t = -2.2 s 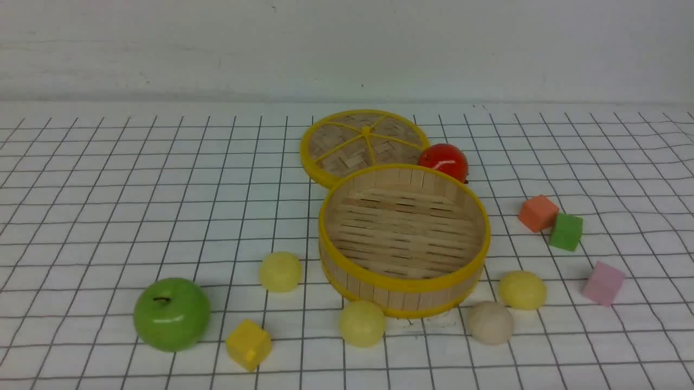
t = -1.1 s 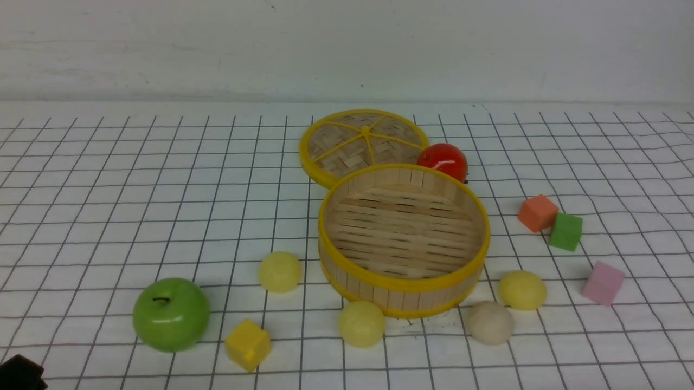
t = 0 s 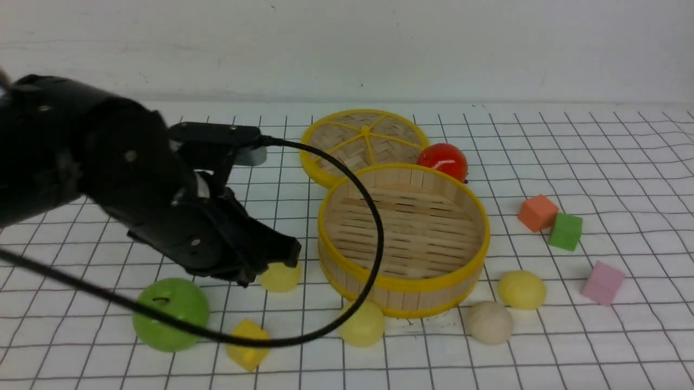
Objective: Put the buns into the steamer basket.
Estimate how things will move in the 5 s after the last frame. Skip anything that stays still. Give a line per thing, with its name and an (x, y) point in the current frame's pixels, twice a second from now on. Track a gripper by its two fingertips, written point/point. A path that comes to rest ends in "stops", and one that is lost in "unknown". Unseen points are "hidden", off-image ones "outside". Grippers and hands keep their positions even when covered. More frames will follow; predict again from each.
yellow bun: (281, 272) (281, 272) (280, 271) (280, 270) (279, 272) (277, 255) (328, 220) (363, 218) hidden hidden hidden
robot's left gripper: (249, 274)/(249, 274) (266, 258)/(289, 263) (273, 256)/(296, 264) (280, 255)/(294, 260) (285, 261)/(285, 261) (280, 235)/(280, 235) (333, 190)/(333, 190) (369, 216)/(372, 217) (327, 184)/(357, 195) (368, 308)/(381, 316) (362, 300)/(387, 316)

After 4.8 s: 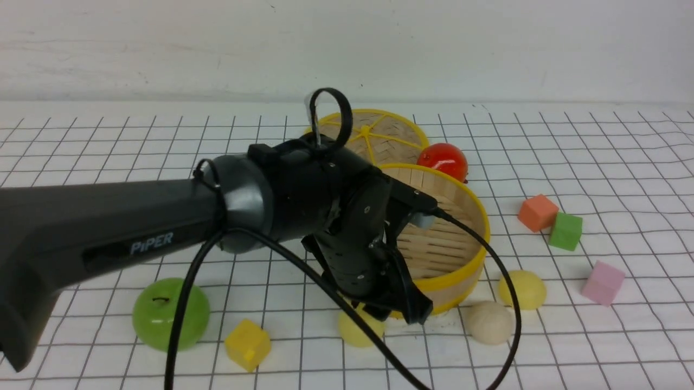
yellow bun: (362, 323) (361, 325) (360, 327) (372, 313) (423, 242) (423, 252) stops
robot's left gripper: (366, 295)/(390, 312) (358, 302)/(382, 319) (362, 310)/(373, 317) (379, 288)/(379, 288) (429, 235)/(433, 238) (403, 215)/(436, 230) (349, 192)/(349, 192) (155, 357)/(155, 357) (152, 379)/(152, 379) stops
robot's right gripper: outside outside outside outside outside outside outside outside (653, 316)/(655, 316) (497, 316)/(510, 312) (479, 302)/(503, 297)

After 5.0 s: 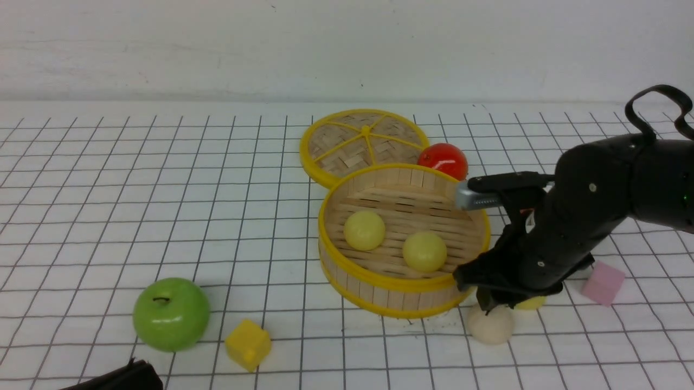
white bun: (490, 323) (491, 324) (484, 296) (466, 223) (445, 210) (437, 213) stops
yellow bun: (523, 290) (523, 290) (523, 290) (523, 290) (523, 290) (523, 290) (523, 290) (523, 291) (523, 294) (518, 236) (455, 216)
robot's right gripper: (479, 302)/(503, 297) (475, 313)/(497, 309) (488, 315)/(491, 314) (481, 204)/(484, 203) (438, 208)/(448, 205) (467, 175)/(501, 168) (526, 267)/(549, 268) (513, 274)/(535, 275) (518, 282)/(528, 282) (515, 198)/(517, 198) (402, 173)/(404, 173)

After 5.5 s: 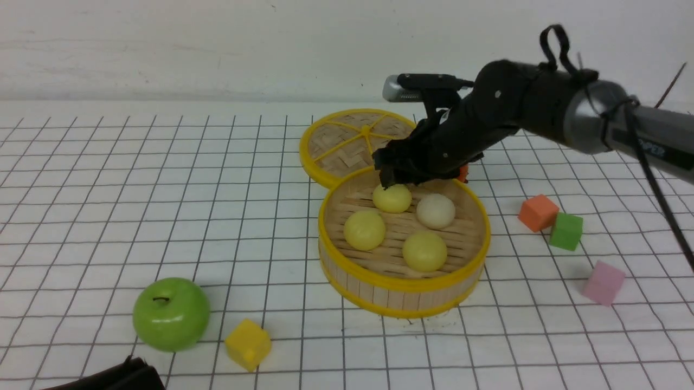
robot's left gripper: (148, 375)/(157, 383) (148, 375)/(157, 383) (148, 375)/(157, 383) (148, 375)/(157, 383) (148, 377)/(158, 385) (150, 381)/outside (146, 376)/(157, 387) outside outside stops
robot's right gripper: (386, 177)/(415, 174) (532, 194)/(538, 193) (622, 280)/(622, 280) outside outside stops

